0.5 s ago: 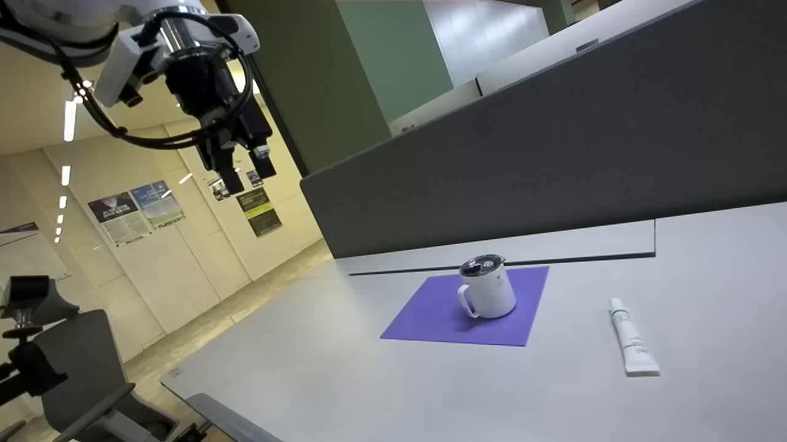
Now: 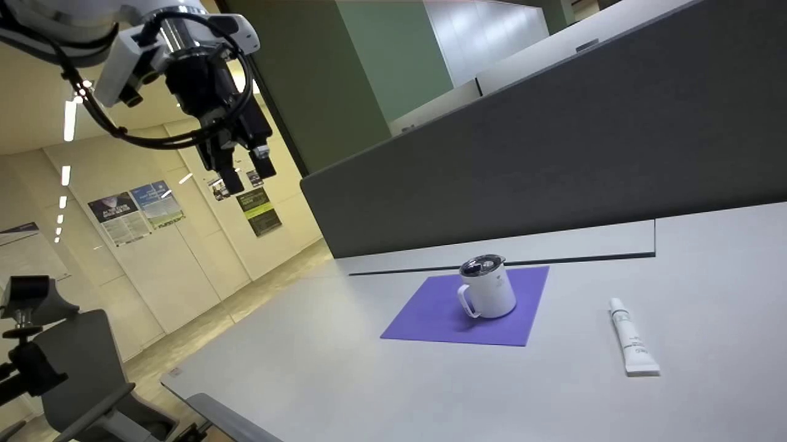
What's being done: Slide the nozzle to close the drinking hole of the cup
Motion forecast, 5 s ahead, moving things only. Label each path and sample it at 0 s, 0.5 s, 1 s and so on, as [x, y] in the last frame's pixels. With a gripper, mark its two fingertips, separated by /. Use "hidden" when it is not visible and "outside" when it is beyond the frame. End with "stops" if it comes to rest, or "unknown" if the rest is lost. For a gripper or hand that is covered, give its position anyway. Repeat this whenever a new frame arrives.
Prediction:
black robot gripper: [236, 192]/[268, 176] [303, 190]/[327, 178] [370, 188]/[386, 180] [424, 187]/[433, 183] [431, 191]/[436, 189] [437, 200]/[442, 197] [460, 238]/[465, 236] [467, 260]/[472, 258] [471, 270]/[476, 267] [475, 268]/[480, 266] [473, 261]/[480, 257]

